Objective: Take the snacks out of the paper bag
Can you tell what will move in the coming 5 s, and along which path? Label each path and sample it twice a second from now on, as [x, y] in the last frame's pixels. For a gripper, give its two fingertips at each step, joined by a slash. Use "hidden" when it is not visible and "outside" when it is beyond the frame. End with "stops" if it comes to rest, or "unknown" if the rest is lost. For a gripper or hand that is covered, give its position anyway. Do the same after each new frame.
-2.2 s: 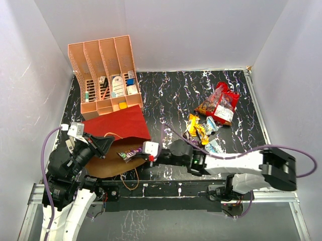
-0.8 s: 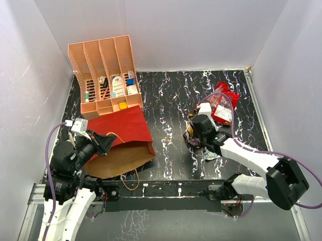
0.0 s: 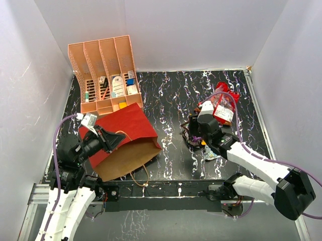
red paper bag: [121, 142] [121, 142] [121, 142] [121, 142] [120, 142] [120, 141] [120, 138] [121, 141] [122, 145] [123, 147] [124, 149]
robot's right gripper: [189, 126]/[199, 125] [177, 133]/[189, 130] [147, 165]/[154, 150] [140, 175]/[139, 155] [126, 153]/[125, 143] [125, 141]/[122, 132] [123, 127]/[121, 118] [124, 122]/[123, 118] [128, 131]/[127, 129] [133, 146]/[133, 144] [142, 151]/[142, 149]

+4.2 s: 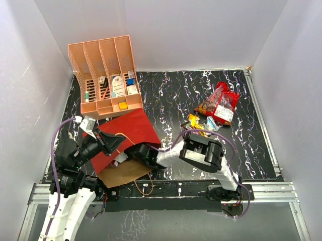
red paper bag: [123, 147] [123, 148] [121, 145] [120, 142] [134, 140] [146, 136] [140, 136] [138, 133] [148, 136] [142, 146] [138, 147]
brown snack bar: hidden hidden hidden [169, 129] [194, 108] [200, 108] [200, 108] stops
robot's left gripper: [125, 136]/[125, 136] [125, 135]/[125, 135] [124, 134]/[124, 135] [124, 132]/[124, 132] [129, 108]/[129, 108] [131, 99]/[131, 99] [121, 108]/[121, 108] [132, 97]/[132, 97] [149, 95]/[150, 95] [126, 115]/[126, 115] [115, 122]/[116, 122]
robot's right gripper: [129, 140]/[129, 138] [137, 148]/[137, 146] [147, 152]/[148, 150] [162, 133]/[164, 131] [197, 110]/[199, 110] [199, 113]/[201, 113] [198, 114]/[200, 114] [197, 116]/[199, 116] stops

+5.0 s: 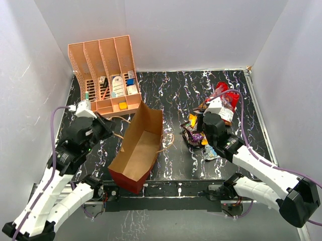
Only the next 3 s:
red paper bag: [138, 147] [140, 142] stops
brown snack bar: [201, 110] [200, 112] hidden hidden [201, 122] stops
robot's left gripper: [116, 122]/[116, 122] [119, 105]/[119, 105] [103, 112]/[119, 106] [98, 112]/[115, 105] [86, 104]/[102, 99] [67, 105]/[79, 106] [70, 101]/[80, 107]
robot's right gripper: [199, 116]/[201, 116] [197, 118]/[199, 118] [197, 121]/[202, 121] [185, 115]/[203, 113] [223, 91]/[241, 88] [254, 88]/[270, 86] [255, 88]/[271, 86]

